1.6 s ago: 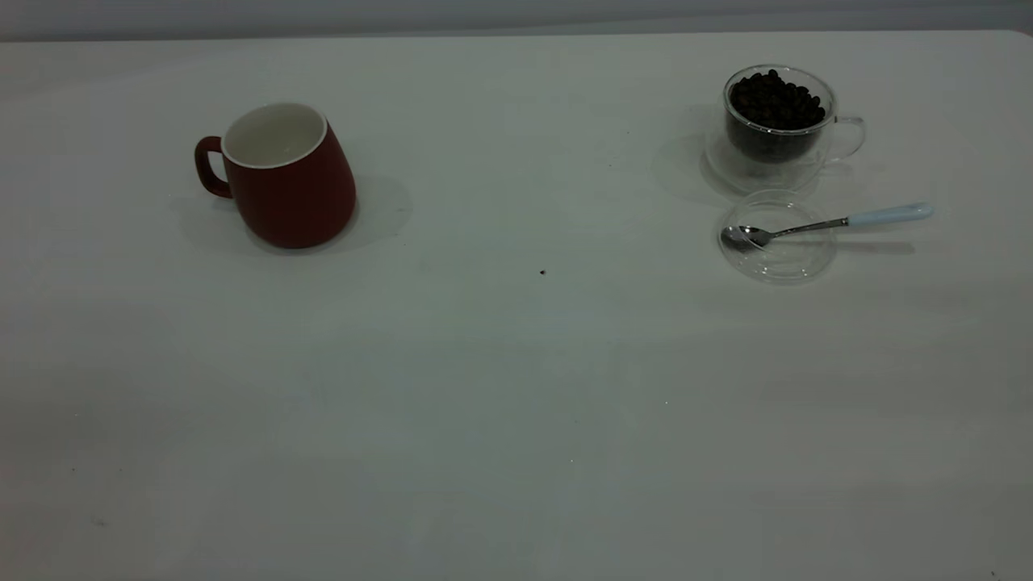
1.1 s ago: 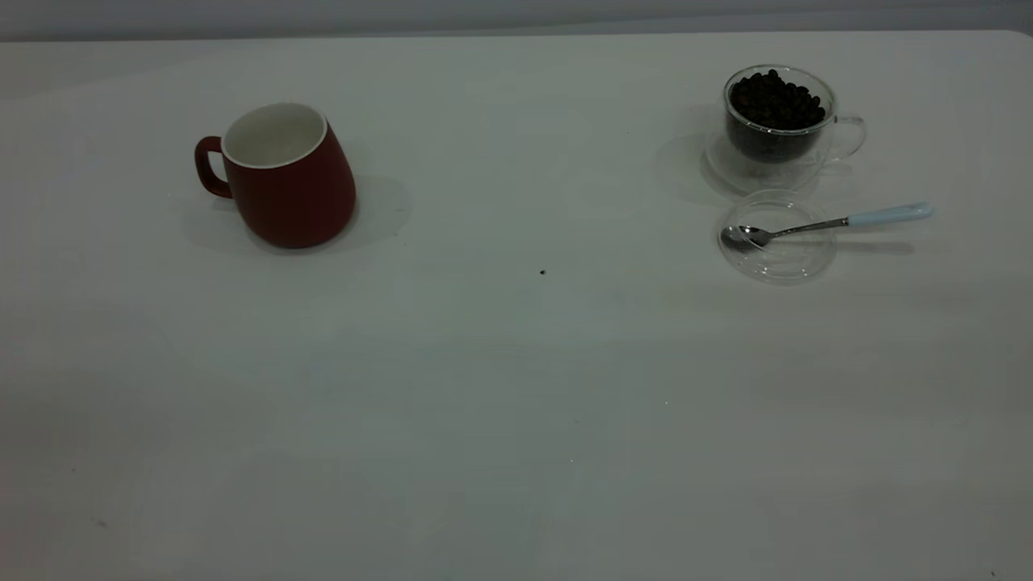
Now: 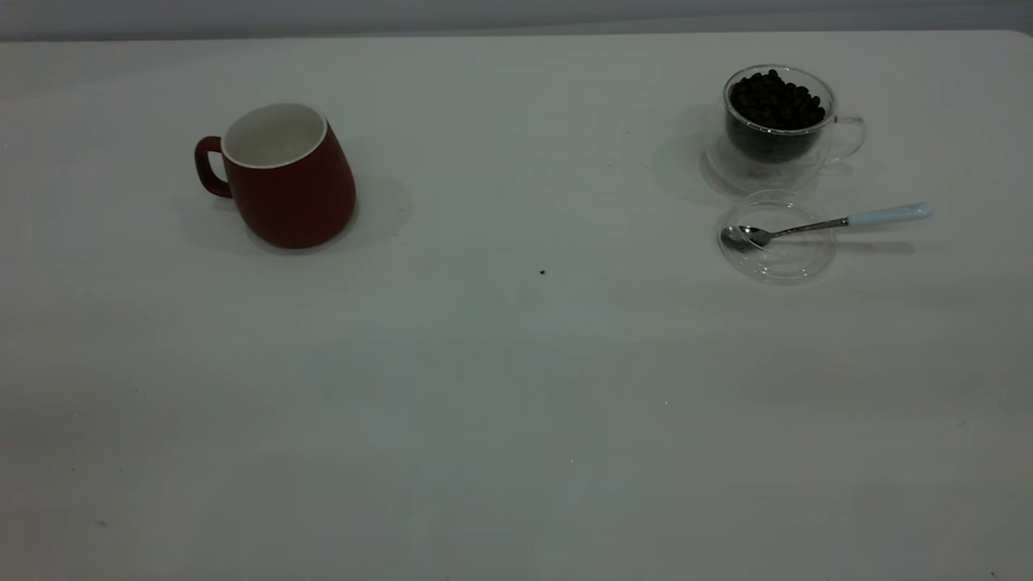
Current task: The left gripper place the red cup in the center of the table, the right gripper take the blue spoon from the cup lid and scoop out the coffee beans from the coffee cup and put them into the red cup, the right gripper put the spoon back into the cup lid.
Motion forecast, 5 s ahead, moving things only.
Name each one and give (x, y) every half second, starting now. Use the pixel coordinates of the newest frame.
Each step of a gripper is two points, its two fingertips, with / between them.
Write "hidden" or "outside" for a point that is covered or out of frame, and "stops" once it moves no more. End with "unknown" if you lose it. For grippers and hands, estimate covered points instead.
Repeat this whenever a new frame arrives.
red cup: (282, 176) (282, 176) (282, 176) (282, 176) (282, 176) (282, 176) (282, 176) (282, 176) (282, 176) (282, 176) (333, 177)
robot's left gripper: outside outside outside outside outside (62, 5)/outside outside/(161, 4) (163, 48)/(180, 90) (197, 104)/(177, 153) (226, 149)/(210, 197) (281, 157)/(273, 203)

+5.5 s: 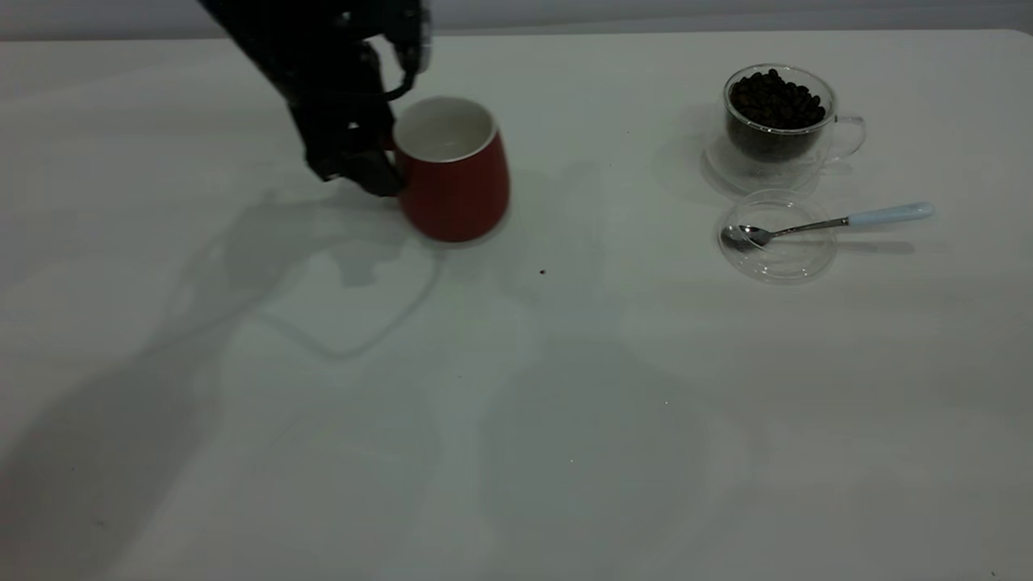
red cup: (444, 168) (479, 172) stops
robot's left gripper: (390, 139)/(390, 190) (433, 140)/(434, 192) (424, 86)/(425, 139) outside outside outside outside outside outside outside outside

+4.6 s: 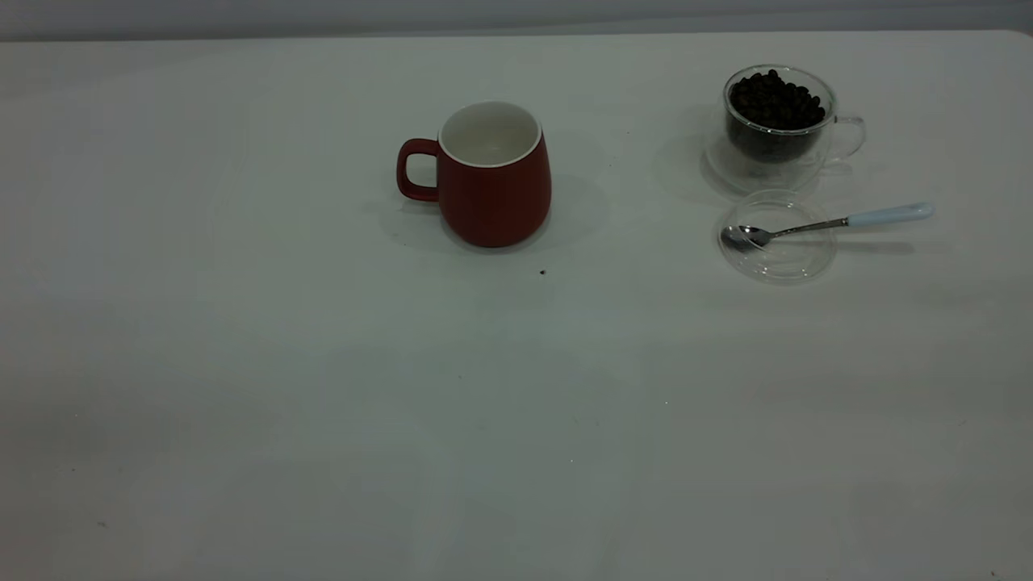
robot's right gripper: outside outside outside outside (994, 55)/outside (952, 107)/(1014, 132) (958, 135)/(1003, 171) (921, 193)/(959, 232) (906, 179)/(932, 223) (892, 182)/(913, 226) (885, 188)/(905, 233)

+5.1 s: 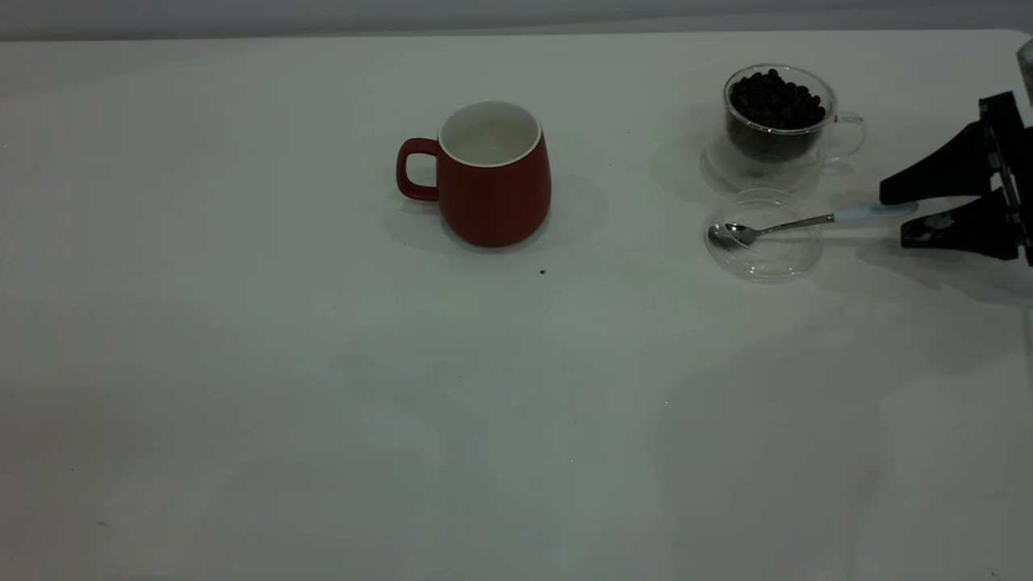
blue-handled spoon: (812, 223) (812, 223) (812, 222) (810, 220) (807, 217) (812, 207) (843, 150) (874, 9) (868, 66) (852, 85) (851, 84)
robot's right gripper: (882, 193)/(902, 238) (852, 201)/(871, 245) (851, 187)/(867, 231) (853, 192)/(866, 226) (856, 202)/(861, 215) (854, 207)/(857, 216) (901, 115)/(904, 124) outside (918, 40)/(922, 49) (901, 64)/(905, 74) (895, 68)/(899, 78)

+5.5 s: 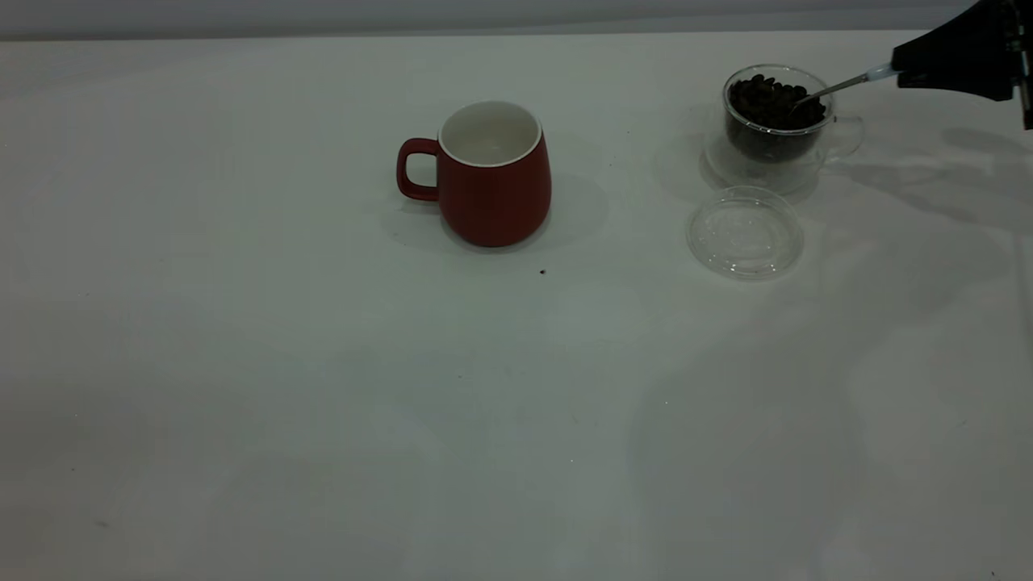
blue-handled spoon: (849, 82) (862, 70) (868, 58) (853, 42) (838, 26) (712, 38) (592, 55) (571, 77) (566, 82) (557, 76) hidden
spoonful of coffee beans: (775, 105) (783, 91) (786, 77) (771, 60) (757, 44) (633, 61) (516, 84) (501, 112) (502, 124) hidden hidden
robot's right gripper: (898, 61)/(901, 72) (927, 52)/(928, 63) (931, 34)/(932, 45) (931, 33)/(932, 44) (897, 3)/(898, 14) (757, 1)/(759, 13) (649, 24)/(652, 36) (616, 48)/(621, 58) (611, 53)/(616, 58) (603, 47)/(608, 52) outside

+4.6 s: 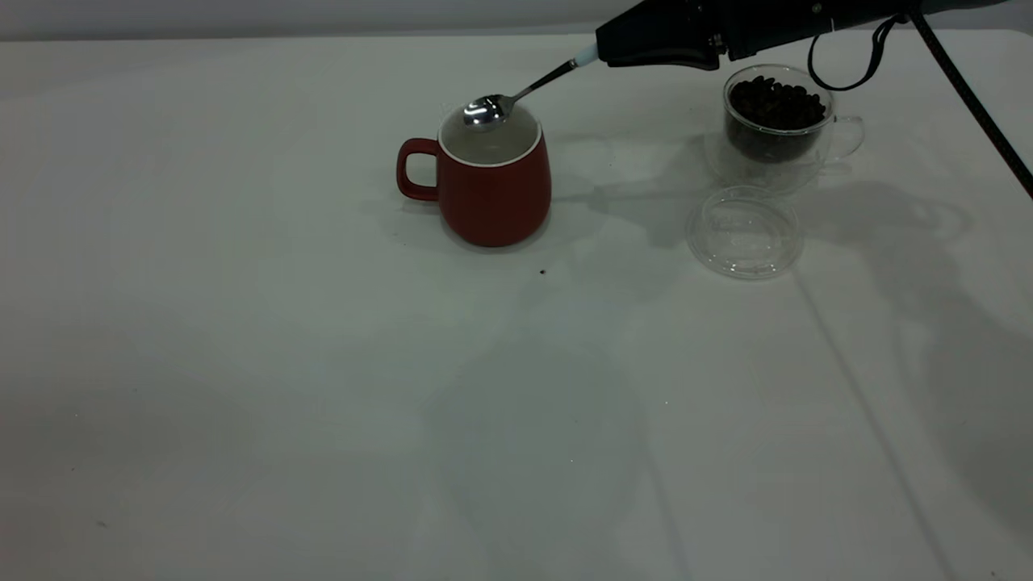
blue-handled spoon: (555, 74) hidden hidden (846, 145) (826, 192) (814, 209) (792, 224) (782, 230) (778, 230) stops
clear glass cup lid: (746, 231) (746, 231) (746, 231) (746, 231) (746, 231) (746, 231) (740, 233) (733, 235) (727, 237) stops
robot's right gripper: (601, 44)/(605, 49) outside outside (921, 94)/(926, 104) (883, 192)/(888, 201) (866, 195)/(869, 205) (848, 218)/(851, 228) (821, 222)/(828, 240) (818, 212)/(831, 250) (823, 230)/(845, 277) (819, 220)/(842, 271)

